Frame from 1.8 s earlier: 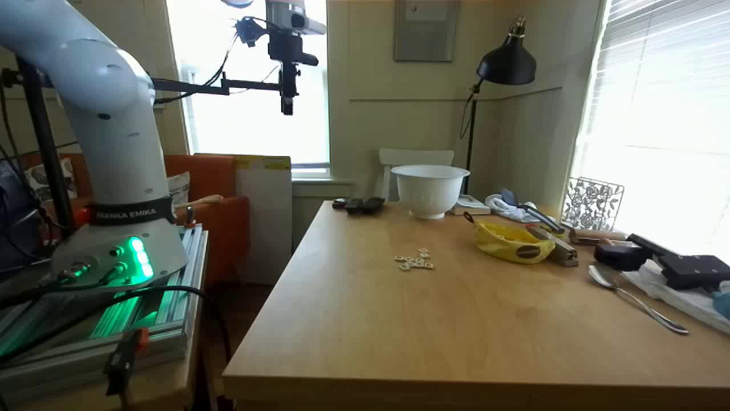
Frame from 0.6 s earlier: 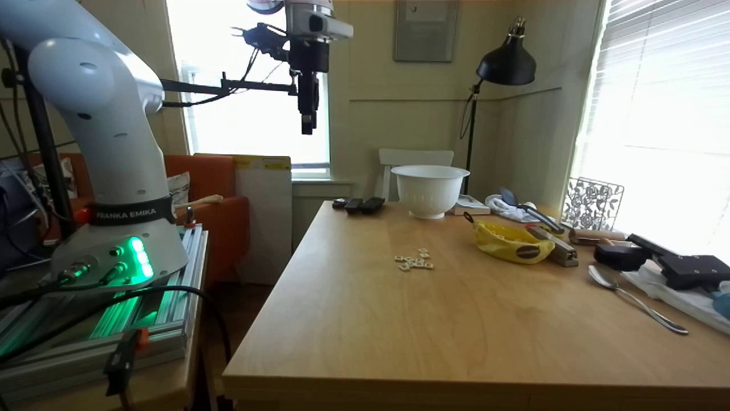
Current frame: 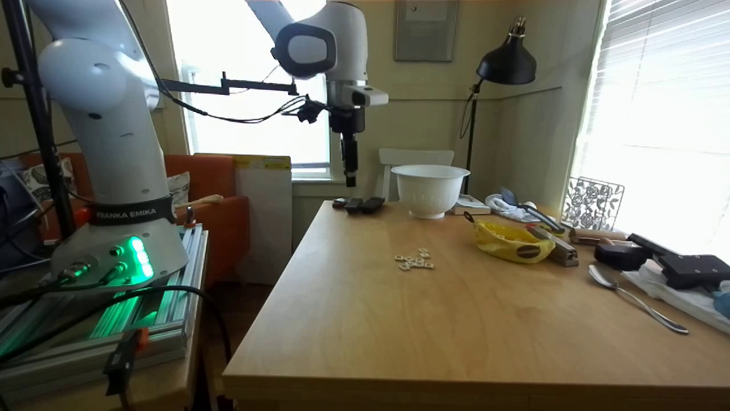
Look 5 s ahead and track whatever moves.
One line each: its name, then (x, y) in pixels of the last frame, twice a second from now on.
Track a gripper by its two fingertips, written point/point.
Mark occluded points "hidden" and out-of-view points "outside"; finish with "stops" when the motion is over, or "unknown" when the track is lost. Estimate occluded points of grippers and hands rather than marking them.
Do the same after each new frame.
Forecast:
gripper: (353, 186)/(350, 175) (359, 198)/(355, 187) (379, 198)/(373, 187) (398, 217)/(390, 206) (409, 237)/(402, 228) (412, 247)/(410, 244) (417, 256)/(417, 256) stops

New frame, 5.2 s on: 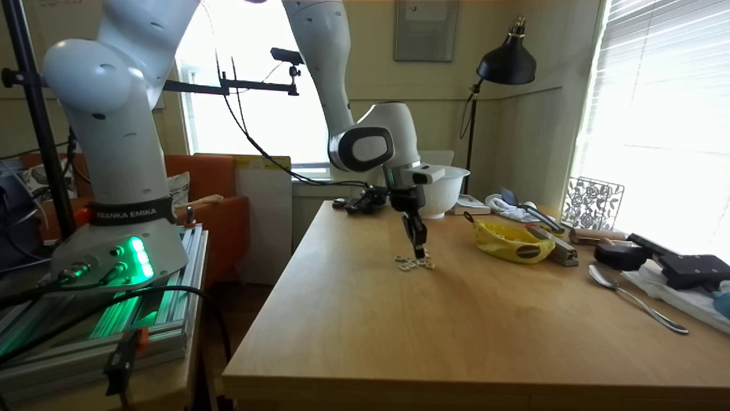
cream letter tile: (420, 259) (418, 259) (412, 256) (404, 253) stops
gripper: (421, 256)/(420, 256) (421, 256)/(421, 256) (413, 254)/(413, 254) (405, 249)/(405, 249) (402, 249)/(402, 249) (400, 250)/(400, 249) (405, 239)/(405, 239) (411, 238)/(411, 238) (413, 240)/(412, 240) (407, 248)/(407, 248) (405, 248)/(404, 248)

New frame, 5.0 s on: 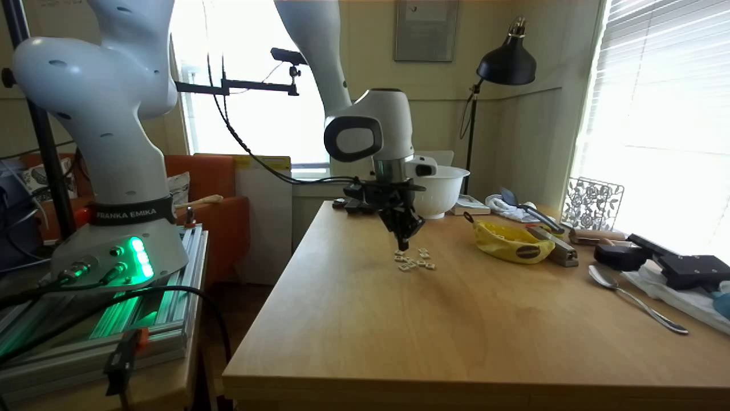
gripper: (405, 248)/(404, 248) (404, 253)/(404, 253) (405, 257)/(404, 257) (406, 258)/(406, 258) (411, 263)/(411, 263) (410, 261)/(410, 261) (412, 254)/(412, 254) (413, 256)/(412, 255) stops

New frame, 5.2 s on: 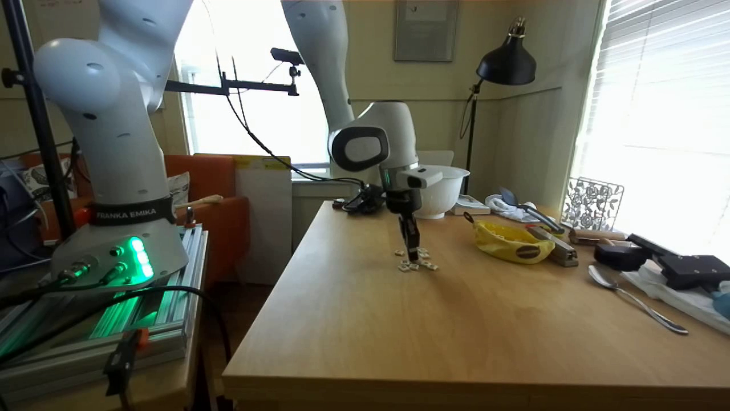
gripper: (414, 258)/(414, 258) (411, 258)/(411, 258) (410, 257)/(410, 257) (409, 254)/(409, 254) (411, 248)/(411, 248) (411, 244)/(411, 244) (413, 247)/(413, 247) (411, 249)/(411, 249) (411, 253)/(411, 252) (420, 258)/(420, 258) (422, 258)/(421, 258)

